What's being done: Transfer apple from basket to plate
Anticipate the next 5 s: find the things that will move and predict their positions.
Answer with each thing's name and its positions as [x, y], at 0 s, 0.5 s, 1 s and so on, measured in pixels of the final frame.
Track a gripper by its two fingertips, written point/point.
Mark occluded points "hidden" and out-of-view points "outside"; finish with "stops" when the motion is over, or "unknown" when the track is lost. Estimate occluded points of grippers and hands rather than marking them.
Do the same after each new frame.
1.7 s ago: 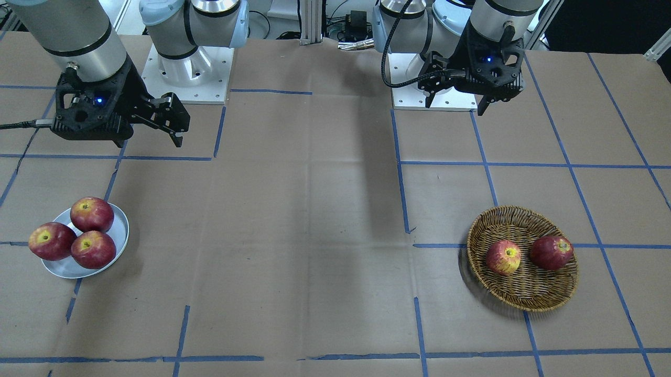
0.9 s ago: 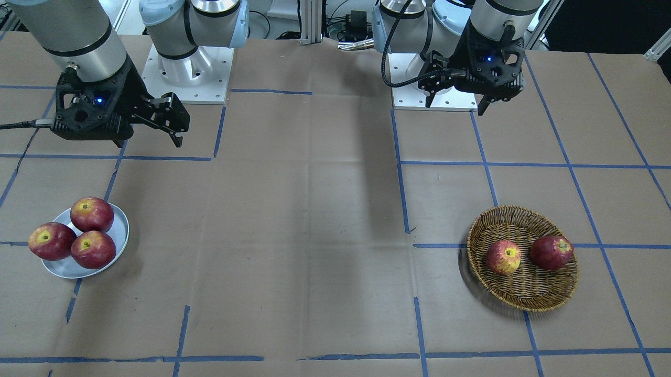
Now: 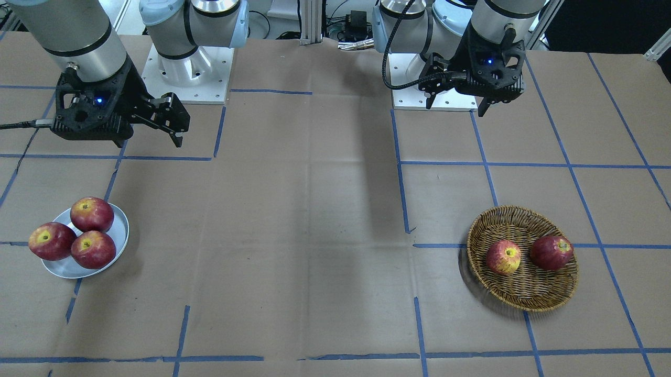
red-yellow apple: [504, 257] [504, 257] [504, 257] [504, 257] [504, 257] [504, 257] [504, 257] [504, 257] [504, 257] [464, 242] [376, 229]
robot's left gripper: [478, 114]/[430, 107] [480, 129]/[434, 119] [486, 160]/[440, 150] [504, 196]/[461, 185] [512, 220]/[471, 208] [527, 247]/[487, 236] [523, 262]/[485, 251] [518, 264]/[486, 254] [516, 255]/[495, 250] [464, 239]/[441, 235] [380, 229]/[358, 227]

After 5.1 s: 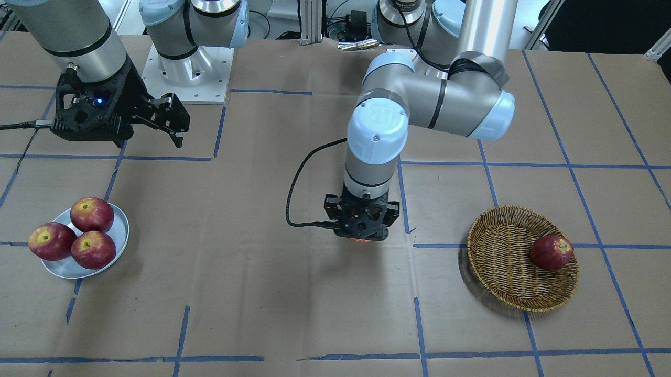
red-yellow apple: [361, 227] [332, 237] [311, 244] [311, 244] [311, 244] [311, 244] [311, 244] [311, 244] [311, 244] hidden hidden
robot's left gripper: [368, 229]/[346, 226] [333, 236]/[312, 233] [324, 245]/[304, 242] [325, 248]/[301, 244] [335, 240]/[294, 233] [372, 187]/[326, 181] [437, 135]/[386, 130] [459, 115]/[406, 111] stops
robot's right gripper: [179, 143]/[126, 143] [179, 143]/[126, 144] [179, 143]/[126, 143] [179, 143]/[126, 144] [179, 144]/[126, 144] [178, 147]/[125, 147] [202, 167]/[151, 165] [280, 212]/[234, 209] [319, 244]/[278, 240] [327, 251]/[289, 249] [322, 251]/[295, 249]

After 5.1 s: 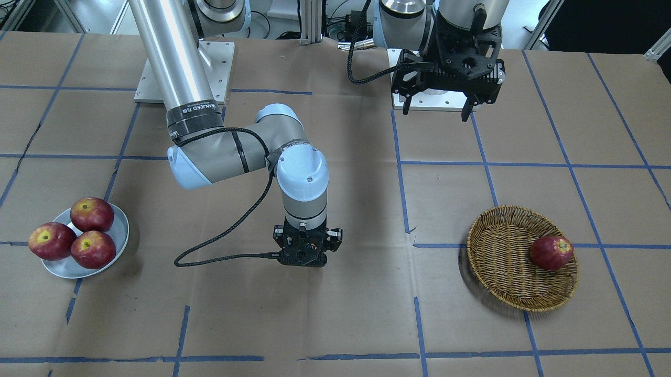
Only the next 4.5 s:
red-yellow apple: hidden hidden [126, 220] [110, 221] [86, 223] [64, 224] stops
robot's right gripper: [321, 251]/[296, 250] [295, 247]/[271, 244] [181, 229]/[153, 228] [83, 221]/[54, 221] [71, 230]/[45, 231] [77, 229]/[51, 230] [77, 234]/[50, 235] [77, 231]/[35, 233] [71, 211]/[21, 213] [125, 174]/[73, 175]

